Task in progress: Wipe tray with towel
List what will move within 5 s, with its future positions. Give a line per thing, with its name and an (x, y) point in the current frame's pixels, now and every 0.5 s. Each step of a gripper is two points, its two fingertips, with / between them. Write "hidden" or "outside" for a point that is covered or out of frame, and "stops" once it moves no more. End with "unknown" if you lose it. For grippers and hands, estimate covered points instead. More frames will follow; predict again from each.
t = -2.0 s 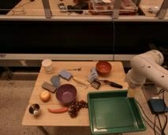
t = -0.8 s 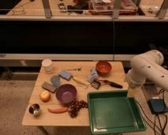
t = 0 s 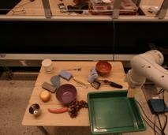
robot's right gripper: (129, 95)/(125, 79) (129, 95)/(125, 79) (129, 95)/(125, 79) (124, 89)/(118, 74) (117, 85)/(110, 70) (118, 82)/(109, 69) (113, 74)/(103, 63) (111, 73)/(101, 62) (105, 72)/(95, 62) (103, 73)/(93, 65) (101, 74)/(90, 66)

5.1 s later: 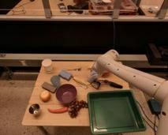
light blue towel: (93, 76) (93, 76) (93, 76) (93, 76) (93, 76) (93, 72) (93, 68) (100, 77) (107, 89) (112, 97) (110, 104)
robot's right gripper: (99, 74)/(88, 67) (98, 76)/(86, 70) (98, 75)/(87, 69) (98, 76)/(87, 70) (98, 76)/(88, 71) (94, 73)/(91, 71) (95, 65)/(95, 65) (103, 67)/(102, 67) (110, 83)/(109, 82) (117, 94)/(116, 93) (115, 97)/(114, 96)

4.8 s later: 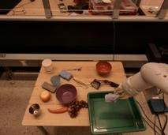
light blue towel: (112, 98) (107, 113) (102, 118) (108, 117) (113, 113) (110, 107) (102, 112) (108, 114) (119, 109) (120, 102) (106, 106)
robot's right gripper: (116, 94)/(115, 93) (113, 107)/(112, 106) (106, 114)/(105, 113) (111, 116)/(110, 115) (120, 112)/(119, 111) (115, 104)/(114, 103) (106, 110)/(105, 109) (111, 113)/(110, 113) (125, 106)/(124, 105) (125, 100)/(124, 99) (110, 104)/(109, 103)

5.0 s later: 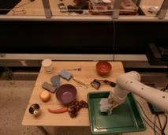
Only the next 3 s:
light blue towel: (106, 106) (97, 116) (104, 120) (121, 117) (121, 110) (106, 108) (97, 108)
robot's right gripper: (110, 104)/(109, 103) (101, 114)/(100, 113) (109, 118)/(108, 117) (126, 117)/(125, 116) (127, 108)/(126, 107) (112, 105)/(111, 104) (97, 108)/(96, 107)

